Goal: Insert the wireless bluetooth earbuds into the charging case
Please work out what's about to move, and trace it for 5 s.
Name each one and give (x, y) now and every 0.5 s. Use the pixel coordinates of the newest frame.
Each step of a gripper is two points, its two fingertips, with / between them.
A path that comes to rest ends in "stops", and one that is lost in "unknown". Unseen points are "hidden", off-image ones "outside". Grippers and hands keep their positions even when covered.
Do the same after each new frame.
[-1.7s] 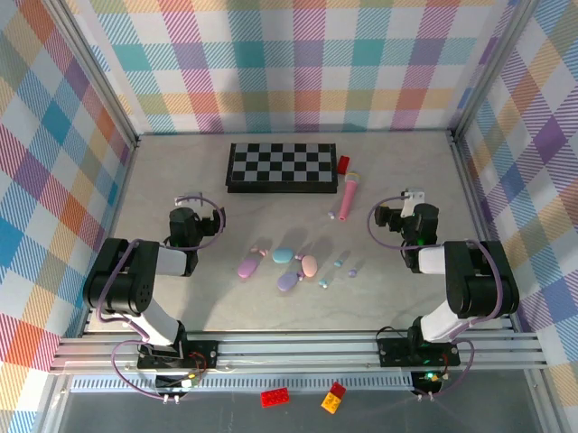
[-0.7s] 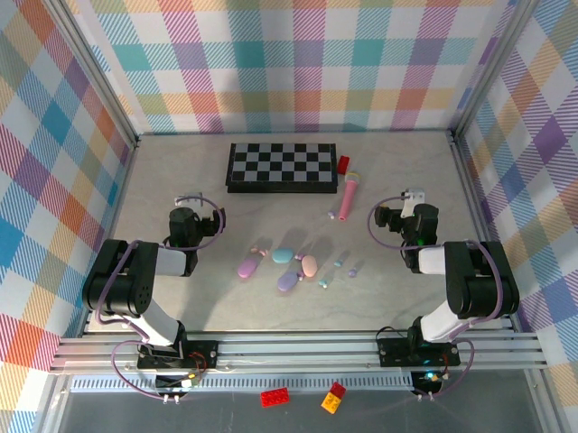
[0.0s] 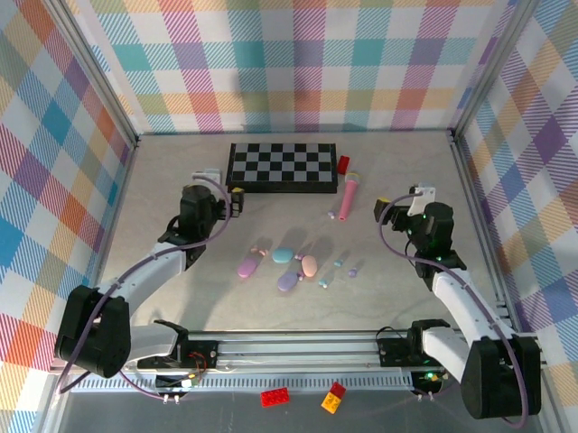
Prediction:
blue charging case: (283, 255) (283, 255) (283, 255) (283, 255) (283, 255) (283, 255) (282, 254) (281, 252) (281, 252) (291, 235) (302, 219)
robot's left gripper: (202, 187)/(236, 190) (239, 205)/(269, 215) (230, 206)/(260, 211) (226, 209)/(257, 214) (222, 209)/(252, 211) (211, 212)/(240, 209) (210, 214)/(239, 211) (210, 215)/(239, 212) (209, 213)/(238, 212) (220, 206)/(248, 212) (266, 205)/(282, 229)
robot's right gripper: (380, 200)/(411, 200) (321, 234)/(349, 229) (299, 266)/(322, 259) (301, 266)/(321, 261) (293, 262)/(315, 245) (289, 261)/(294, 234) (285, 261)/(286, 237) (285, 262)/(285, 246) (286, 258)/(286, 250) (292, 237)/(293, 228) (307, 230)/(309, 220)

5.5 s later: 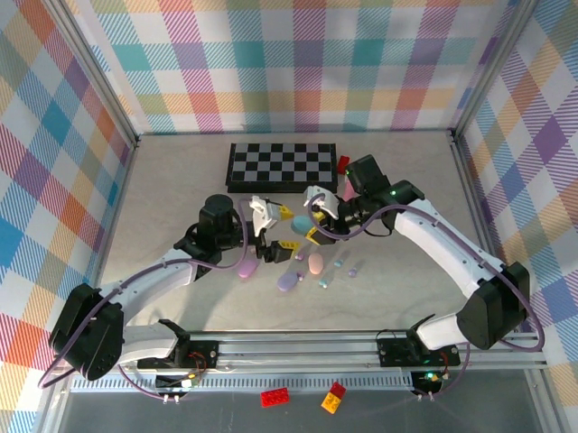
robot's left gripper: (293, 217)/(300, 244) (300, 223)/(304, 246) (301, 223)/(304, 245) (302, 224)/(305, 244) (303, 225)/(305, 243) (303, 228)/(305, 244) (303, 230)/(305, 241) (304, 229)/(305, 241) (304, 228)/(305, 239) (305, 226)/(307, 237) (306, 224)/(307, 235)
robot's right gripper: (308, 236)/(309, 226) (307, 236)/(308, 226) (309, 238)/(309, 228) (309, 239)/(309, 229) (309, 239)/(309, 229) (310, 240)/(310, 231) (309, 242)/(310, 228) (313, 240)/(314, 221) (317, 234)/(320, 215) (320, 219)/(327, 200) (319, 227)/(325, 203)

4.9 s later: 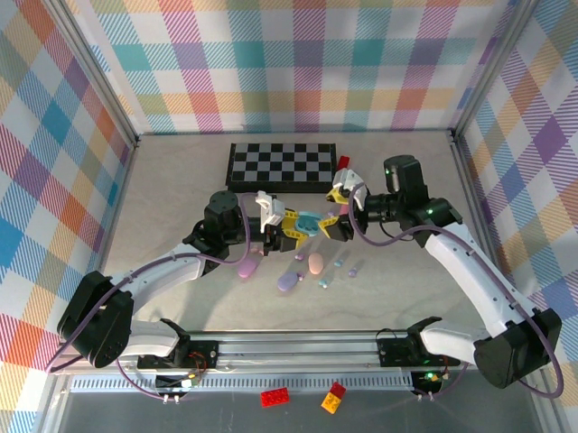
blue charging case: (308, 223) (308, 220) (308, 218) (308, 215) (307, 213) (306, 214) (306, 213) (307, 212) (307, 211) (303, 205) (289, 190)
robot's left gripper: (306, 224)/(307, 235) (306, 225)/(307, 236) (305, 224)/(307, 236) (305, 215)/(309, 242) (306, 215)/(311, 237) (307, 216)/(311, 233) (307, 215)/(311, 233) (308, 218)/(311, 230) (308, 217)/(311, 228) (302, 208)/(306, 218) (289, 193)/(293, 202)
robot's right gripper: (320, 224)/(327, 200) (315, 222)/(317, 209) (314, 216)/(314, 216) (314, 208)/(315, 207) (314, 206)/(314, 205) (313, 208)/(313, 208) (313, 209)/(314, 208) (313, 209)/(314, 209) (313, 216)/(318, 199) (335, 212)/(348, 195) (340, 230)/(351, 231)

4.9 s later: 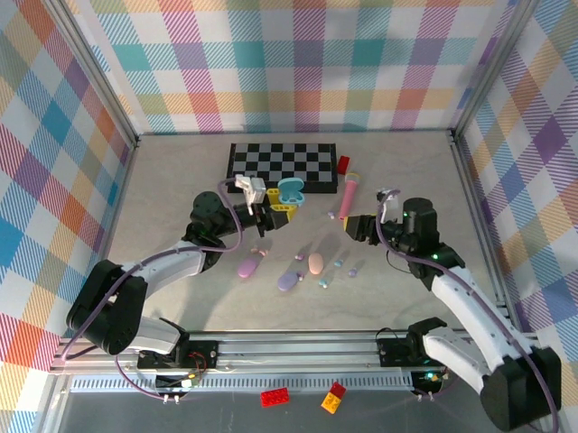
first blue earbud: (323, 283) (323, 283) (323, 283) hidden (322, 285) (320, 285) (317, 285) (316, 285) hidden (312, 289) (311, 290)
robot's right gripper: (345, 220)/(357, 218) (319, 270)/(330, 271) (316, 281)/(327, 282) (314, 289)/(324, 289) (319, 280)/(329, 280) (315, 280)/(324, 281) (313, 280)/(320, 281) (311, 281)/(318, 283) (308, 289)/(315, 289) (306, 281)/(315, 280) (303, 287)/(311, 286)

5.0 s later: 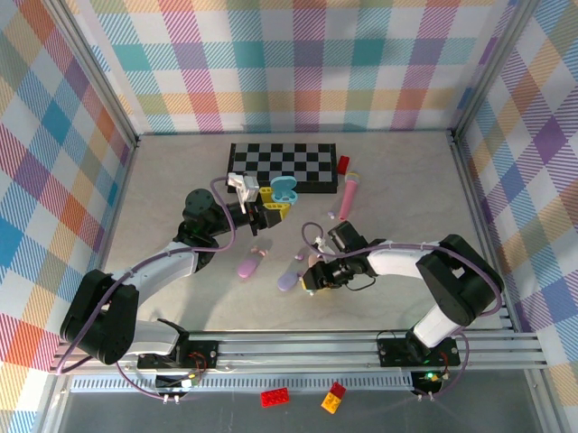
blue charging case: (284, 189) (284, 190) (284, 190) (284, 190) (284, 190) (284, 190) (284, 191) (284, 191) (284, 192) (290, 199) (295, 205)
robot's left gripper: (284, 195)/(288, 204) (284, 195)/(288, 204) (284, 195)/(288, 204) (284, 195)/(288, 204) (284, 195)/(288, 204) (284, 195)/(288, 204) (284, 196)/(288, 205) (284, 196)/(288, 206) (285, 197)/(288, 206) (291, 205)/(295, 214) (298, 212)/(301, 222)
robot's right gripper: (303, 287)/(311, 287) (304, 289)/(311, 289) (306, 289)/(310, 289) (314, 283)/(318, 283) (320, 283)/(326, 282) (320, 284)/(324, 284) (337, 268)/(341, 267) (359, 245)/(364, 245) (358, 239)/(363, 239) (332, 221)/(337, 219) (308, 211)/(312, 208)

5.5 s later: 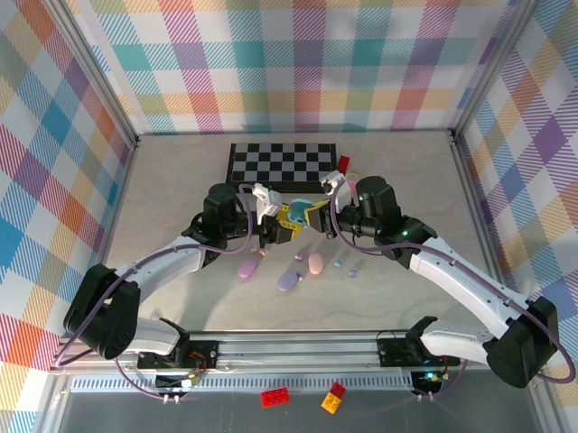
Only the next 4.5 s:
blue charging case: (300, 212) (301, 209) (301, 206) (299, 205) (296, 201) (294, 197) (289, 196) (271, 186) (253, 174) (253, 173)
first blue earbud: (304, 223) (303, 219) (304, 216) (304, 214) (302, 210) (300, 206) (295, 204) (277, 193) (260, 180) (260, 180)
robot's left gripper: (300, 217)/(302, 228) (300, 215)/(302, 225) (300, 211)/(302, 221) (298, 209)/(300, 219) (298, 207)/(301, 217) (293, 203)/(296, 213) (292, 202)/(295, 211) (270, 191)/(275, 199) (254, 179)/(259, 186) (254, 179)/(259, 186)
robot's right gripper: (306, 213)/(309, 210) (304, 214)/(307, 211) (306, 212)/(317, 204) (349, 229)/(362, 230) (333, 246)/(345, 250) (328, 250)/(338, 253) (329, 262)/(340, 265) (328, 260)/(342, 257) (330, 266)/(340, 260) (332, 266)/(339, 261)

